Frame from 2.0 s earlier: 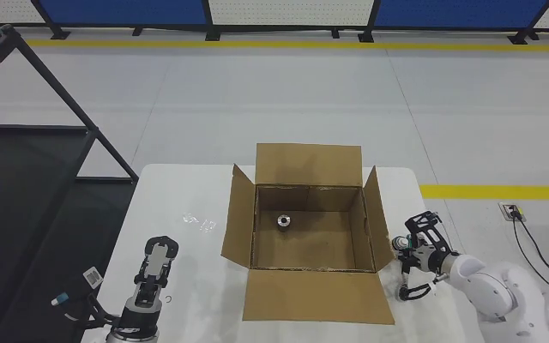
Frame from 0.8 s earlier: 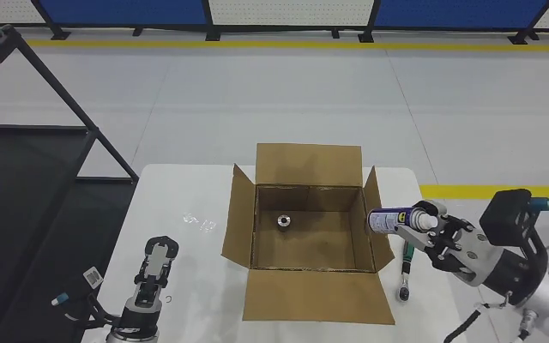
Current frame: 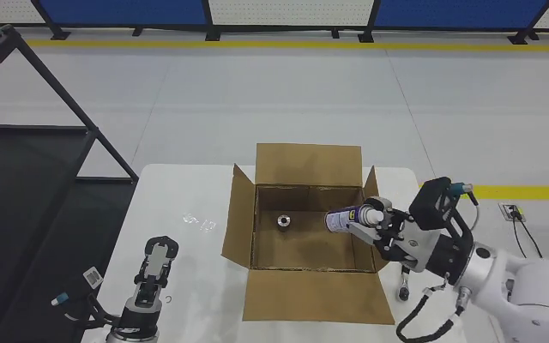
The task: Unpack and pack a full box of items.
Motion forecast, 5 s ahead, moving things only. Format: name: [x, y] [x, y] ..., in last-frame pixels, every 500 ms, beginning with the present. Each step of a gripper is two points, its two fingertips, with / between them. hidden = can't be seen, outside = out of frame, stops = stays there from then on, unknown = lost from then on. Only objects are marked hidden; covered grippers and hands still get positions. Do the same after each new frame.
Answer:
spray can: [353, 219] [294, 207] [299, 203] [308, 206] [309, 213] stops
right gripper: [349, 226]/[367, 202] [286, 211]/[302, 198] [289, 204]/[304, 196] [301, 207]/[314, 200] [301, 214]/[315, 206] [298, 214]/[318, 204] [305, 206]/[326, 206] [369, 190]/[415, 179] [420, 205]/[453, 204] [433, 227]/[456, 232] [425, 250]/[446, 251]

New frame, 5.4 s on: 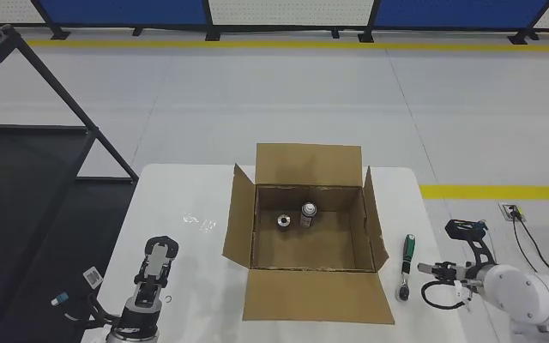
green-handled ratchet wrench: [407, 268] [407, 268] [407, 268] [407, 268] [407, 268] [407, 268] [407, 266] [413, 264] [432, 258] [443, 256] [420, 246]
right gripper: [419, 268]/[438, 267] [399, 265]/[419, 262] [398, 261]/[418, 257] [398, 261]/[416, 258] [397, 262]/[415, 258] [399, 262]/[413, 259] [402, 262]/[411, 259] [409, 260]/[417, 257] [426, 256]/[434, 251] [436, 255]/[443, 248] [412, 245]/[420, 237]

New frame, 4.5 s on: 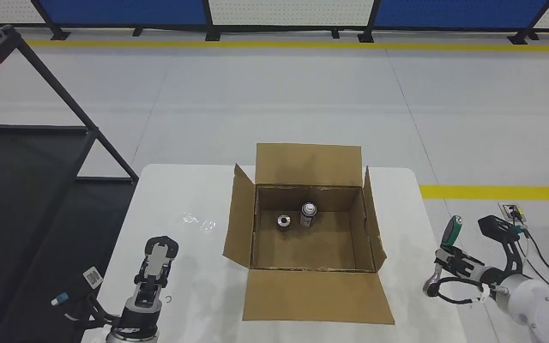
green-handled ratchet wrench: [443, 256] [420, 246] [382, 229] [345, 213] [323, 214] [319, 226] [317, 232] [316, 232] [314, 235] stops
right gripper: [436, 255]/[443, 248] [412, 245]/[420, 237] [372, 228]/[381, 219] [332, 212]/[342, 202] [311, 216]/[319, 207] [304, 228]/[311, 217] [307, 235]/[311, 226] [307, 236]/[311, 226] [307, 239]/[310, 230] [306, 242]/[309, 233] [306, 245]/[310, 229]

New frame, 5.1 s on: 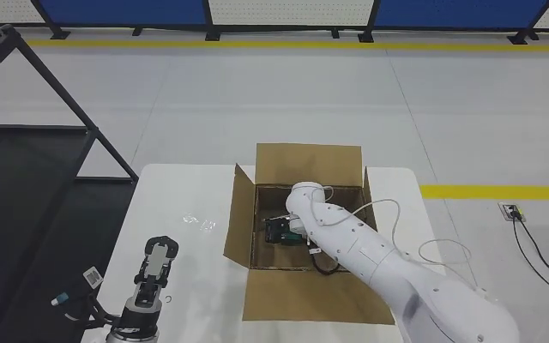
left gripper: [160, 244]/[164, 240] [160, 244]/[164, 240] [160, 244]/[164, 240] [164, 243]/[166, 239] [180, 236]/[177, 233] [197, 229]/[188, 228] [218, 229]/[204, 227] [242, 233]/[225, 230] [267, 237]/[245, 232] [304, 244]/[275, 241] [311, 245]/[283, 244]
right gripper: [306, 245]/[310, 228] [305, 244]/[310, 222] [305, 248]/[307, 208] [306, 247]/[321, 201] [303, 234]/[324, 208] [300, 221]/[326, 214] [314, 215]/[342, 212] [340, 213]/[367, 204] [365, 212]/[392, 196] [356, 228]/[375, 212] [328, 233]/[347, 219]

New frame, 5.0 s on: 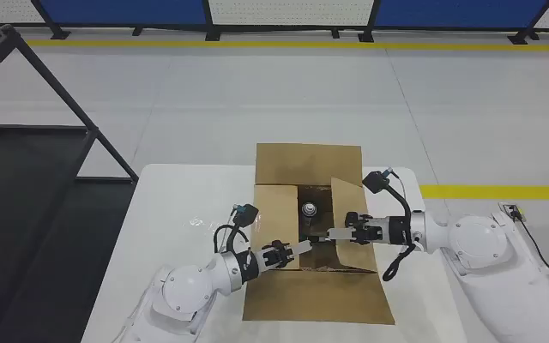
left gripper: [311, 245]/[283, 244] [310, 244]/[283, 244] [309, 244]/[283, 244] [306, 240]/[279, 240] [263, 232]/[252, 229] [222, 301]/[227, 290] [223, 327]/[227, 314] [241, 317]/[247, 306] [228, 281]/[246, 276] [221, 287]/[245, 283] [222, 310]/[240, 315]
right gripper: [328, 233]/[347, 219] [323, 235]/[344, 223] [318, 236]/[340, 227] [326, 227]/[346, 216] [339, 204]/[352, 195] [358, 196]/[363, 185] [366, 201]/[367, 189] [370, 209]/[370, 197] [372, 206]/[374, 193] [378, 201]/[377, 193] [381, 174]/[381, 184]

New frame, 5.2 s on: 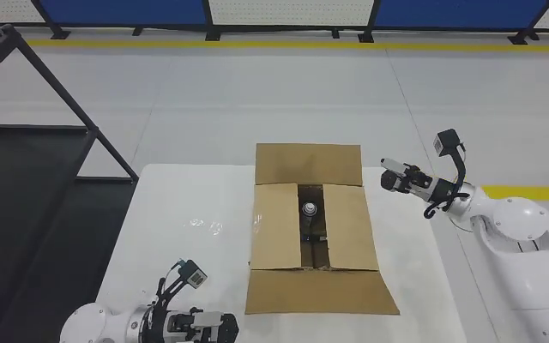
left gripper: [223, 319]/[237, 328] [240, 295]/[254, 311] [248, 271]/[266, 289] [243, 252]/[266, 271] [238, 242]/[262, 262] [236, 229]/[260, 250] [233, 215]/[258, 238] [232, 205]/[257, 229] [234, 201]/[257, 226] [235, 197]/[257, 223] [236, 195]/[257, 220]
right gripper: [382, 161]/[383, 179] [378, 154]/[378, 178] [372, 150]/[372, 176] [363, 150]/[365, 173] [360, 154]/[361, 174] [361, 164]/[359, 182] [362, 175]/[357, 189] [363, 183]/[356, 196] [365, 184]/[356, 201] [368, 186]/[357, 206] [369, 186]/[357, 208]

